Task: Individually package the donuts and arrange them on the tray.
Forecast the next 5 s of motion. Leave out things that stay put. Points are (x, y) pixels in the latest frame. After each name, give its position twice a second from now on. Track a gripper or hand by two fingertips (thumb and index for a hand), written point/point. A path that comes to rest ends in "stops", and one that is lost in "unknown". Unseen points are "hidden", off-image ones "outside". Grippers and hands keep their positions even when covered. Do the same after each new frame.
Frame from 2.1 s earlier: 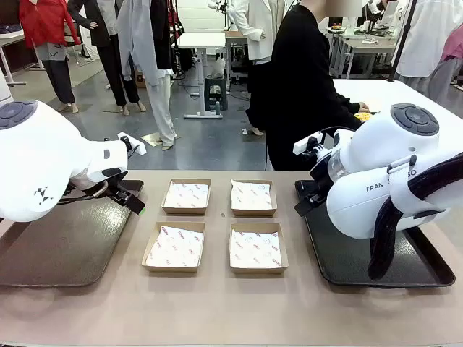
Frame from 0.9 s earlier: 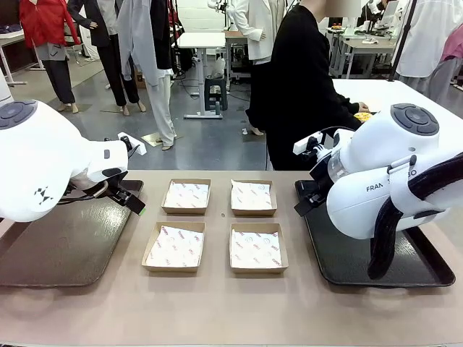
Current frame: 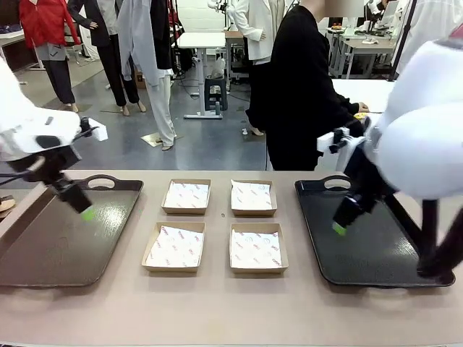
small black serving tray: (384, 127) (384, 127) (385, 126) (384, 123) (379, 121) (357, 122) (335, 124) (274, 124) (236, 126) (224, 132) (219, 136)
purple sprinkled donut: hidden (373, 126) (373, 124) (371, 121) (363, 118) (337, 116) (310, 114) (255, 113) (224, 113) (215, 118) (208, 122)
yellow frosted donut: (364, 117) (364, 117) (364, 116) (363, 112) (360, 109) (344, 110) (328, 111) (280, 114) (251, 116) (244, 121) (239, 125)
red frosted donut: hidden (388, 118) (389, 116) (389, 114) (386, 111) (368, 115) (350, 119) (290, 124) (252, 127) (240, 134) (237, 138)
chocolate frosted donut: hidden (397, 127) (397, 126) (396, 123) (390, 121) (360, 122) (330, 124) (263, 124) (221, 124) (208, 130) (202, 135)
hand on the left: outside (396, 131)/(401, 137) (398, 131)/(403, 140) (398, 127)/(403, 137) (386, 127)/(392, 135) (344, 124)/(348, 133) (301, 121)/(303, 130) (234, 118)/(232, 125) (194, 117)/(189, 122) (181, 121)/(175, 127) (172, 127)/(165, 133)
hand on the right: (362, 110)/(369, 111) (362, 110)/(369, 111) (361, 108)/(368, 110) (360, 106)/(368, 107) (360, 103)/(368, 104) (357, 107)/(364, 108) (354, 111)/(360, 113) (307, 117)/(313, 122) (277, 122)/(283, 128) (270, 130)/(278, 136) (268, 133)/(276, 139)
robot's left gripper: (92, 216)/(71, 198) (64, 226)/(46, 206) (67, 181)/(57, 184) (6, 147)/(22, 182) outside outside stops
robot's right gripper: (364, 209)/(338, 229) (400, 224)/(372, 244) (400, 221)/(389, 219) (429, 230)/(450, 199) (458, 230)/outside stops

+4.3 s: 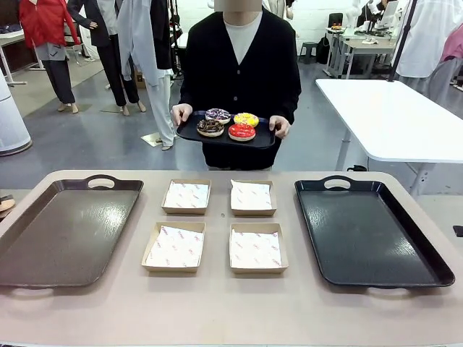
small black serving tray: (226, 130) (221, 135) (216, 139) (210, 144) (204, 144) (211, 141) (218, 139) (221, 138) (225, 137) (227, 135) (228, 135)
purple sprinkled donut: (218, 116) (211, 120) (204, 124) (197, 129) (193, 129) (199, 126) (206, 124) (209, 124) (213, 123) (215, 122) (216, 121)
yellow frosted donut: (246, 120) (241, 123) (237, 127) (231, 131) (226, 131) (232, 128) (239, 126) (241, 126) (244, 125) stops
red frosted donut: (242, 132) (239, 136) (236, 141) (230, 145) (224, 146) (231, 142) (237, 141) (240, 140) (244, 138) stops
chocolate frosted donut: (211, 128) (204, 133) (198, 138) (191, 143) (186, 144) (192, 140) (200, 139) (203, 138) (207, 136) (209, 135) (211, 134)
hand on the left: (184, 119)/(179, 124) (176, 125)/(169, 130) (167, 130)/(160, 136) (158, 135)/(151, 142) (154, 135)/(146, 142) (161, 132)/(153, 140) (169, 131)/(162, 138) (172, 131)/(166, 138) (176, 130)/(170, 137) (178, 128)/(172, 135) (180, 127)/(174, 134)
hand on the right: (271, 129)/(279, 134) (269, 132)/(277, 138) (266, 135)/(275, 141) (262, 138)/(271, 144) (258, 139)/(266, 144) (264, 135)/(273, 141) (271, 134)/(279, 140) (271, 134)/(280, 140) (274, 134)/(282, 138) stops
robot's left gripper: outside outside outside outside outside outside outside/(2, 200) (81, 145)/(55, 162) (135, 163)/(104, 167) (159, 176)/(131, 173) (171, 187)/(144, 183)

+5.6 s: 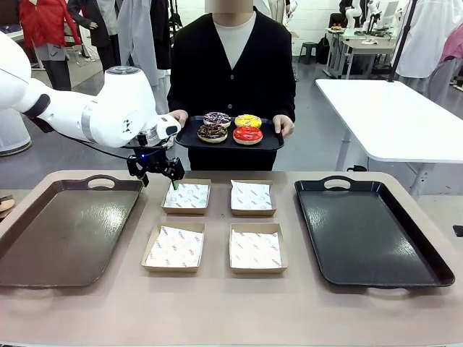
red frosted donut: (247, 135) (247, 135) (245, 135) (246, 135) (247, 135) (247, 137) (245, 142) (245, 139) (244, 140) (246, 144) (247, 145)
chocolate frosted donut: (212, 133) (211, 133) (210, 133) (211, 133) (211, 133) (212, 135) (211, 141) (211, 137) (209, 138) (211, 142) (213, 144)
paper-lined cardboard box: (187, 197) (187, 197) (187, 197) (187, 197) (187, 197) (187, 197) (187, 197) (187, 168) (184, 158) stops
hand on the left: (182, 126)/(176, 133) (180, 126)/(174, 133) (179, 126)/(174, 133) (179, 126)/(174, 133) (180, 125)/(174, 133) (181, 126)/(175, 134) (182, 128)/(176, 136) (179, 127)/(174, 134) (181, 124)/(174, 130) (216, 127)/(210, 132) (225, 121)/(218, 127)
robot's left gripper: (176, 188)/(148, 185) (176, 188)/(148, 185) (176, 190)/(148, 188) (174, 195)/(162, 195) (172, 194)/(168, 194) (171, 195)/(169, 195) (171, 193)/(170, 193) (168, 162)/(167, 162) (163, 150)/(163, 150) stops

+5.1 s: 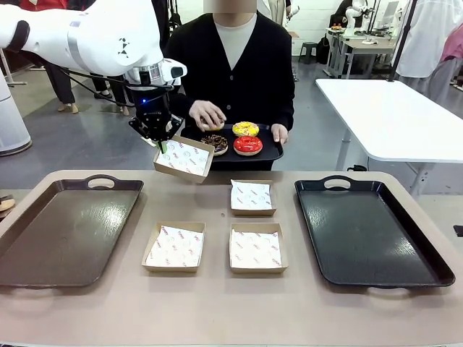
purple sprinkled donut: (211, 123) (200, 115) (189, 151) (188, 161) (189, 161) (188, 161) (168, 161) (118, 159) (92, 192) (93, 195) (94, 198)
red frosted donut: (247, 145) (251, 146) (255, 147) (257, 146) (252, 144) (245, 142) (242, 141) (245, 140) (249, 137) stops
chocolate frosted donut: (213, 145) (217, 146) (220, 147) (222, 146) (217, 144) (210, 142) (207, 139) (211, 137) (215, 134) stops
paper-lined cardboard box: (184, 159) (184, 159) (184, 160) (184, 161) (184, 161) (183, 161) (162, 160) (111, 158) (84, 190) (84, 194) (85, 196)
hand on the left: (225, 119)/(218, 125) (216, 111)/(209, 114) (208, 147)/(199, 154) (203, 129)/(194, 130) (193, 126)/(186, 127) (181, 129)/(175, 134) (175, 132)/(170, 139) (178, 132)/(173, 138) (184, 129)/(179, 135) stops
hand on the right: (276, 140)/(282, 142) (279, 141)/(285, 142) (283, 142)/(288, 143) (284, 141)/(290, 143) (279, 140)/(285, 142) (273, 139)/(279, 141) (271, 137)/(277, 140) (273, 136)/(279, 139) (277, 133)/(283, 137) (273, 132)/(281, 136) (270, 132)/(280, 135)
robot's left gripper: (164, 151)/(163, 151) (164, 151)/(163, 151) (164, 151)/(163, 151) (164, 151)/(163, 151) (164, 151)/(163, 151) (164, 151)/(163, 151) (154, 145)/(153, 145) (90, 150)/(90, 150) (62, 184)/(62, 184) (63, 191)/(63, 191) (64, 191)/(63, 191)
robot's right gripper: (459, 230)/outside (459, 230)/outside (459, 230)/outside (459, 230)/outside (459, 230)/outside (459, 230)/outside (432, 210)/(443, 174) (361, 149)/(343, 120) (329, 183)/(300, 173) (311, 197)/(282, 192) (312, 197)/(283, 191)

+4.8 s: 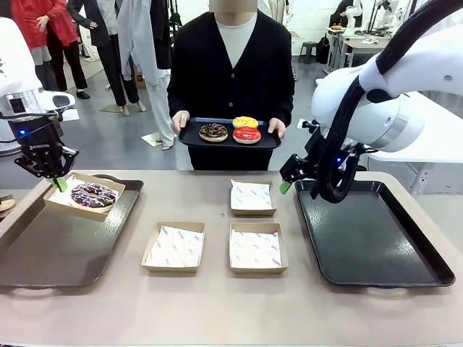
purple sprinkled donut: (93, 197) (94, 198) (95, 195) (99, 193) (101, 192) (102, 192) (107, 194) (110, 194) stops
paper-lined cardboard box: (85, 196) (85, 196) (88, 194) (92, 191) (94, 191) (95, 191) (100, 192) (104, 192) (105, 191) (106, 193) (106, 196)
robot's left gripper: (64, 191)/(63, 191) (64, 191)/(63, 191) (67, 189)/(67, 189) (72, 185)/(71, 185) (75, 186)/(75, 186) (75, 186)/(75, 186) (81, 187)/(81, 187) (85, 186)/(85, 186) (87, 186)/(86, 186) (88, 184)/(86, 184) (101, 184)/(77, 185)
robot's right gripper: (312, 197)/(283, 192) (312, 197)/(283, 191) (303, 181)/(274, 180) (285, 181)/(256, 178) (285, 185)/(257, 182) (283, 186)/(255, 183) (285, 190)/(257, 187) (283, 194)/(256, 191) (284, 192)/(257, 190) (276, 195)/(266, 194) (272, 196)/(271, 196)

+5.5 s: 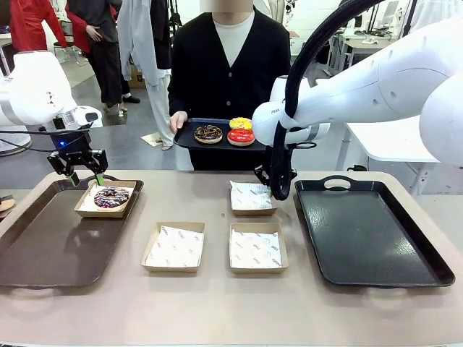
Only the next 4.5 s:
yellow frosted donut: (242, 125) (241, 125) (241, 125) (241, 125) (240, 127) (230, 116) (236, 134) (247, 155) (253, 167) (253, 167)
paper-lined cardboard box: (253, 198) (255, 186) (258, 174) (260, 162) (255, 164) stops
hand on the left: (179, 127)/(174, 133) (202, 122)/(197, 127) (225, 117)/(220, 121) (248, 112)/(242, 116) (252, 127)/(246, 130) (240, 112)/(234, 119) (238, 119)/(233, 128) (239, 124)/(235, 133) (206, 123)/(200, 131) (172, 135)/(167, 140)
robot's left gripper: (102, 183)/(77, 185) (106, 177)/(80, 181) (75, 148)/(59, 164) (4, 138)/(6, 169) outside stops
robot's right gripper: (273, 195)/(272, 195) (274, 190)/(273, 190) (283, 160)/(283, 160) (284, 154)/(284, 154) (280, 156)/(279, 156) stops

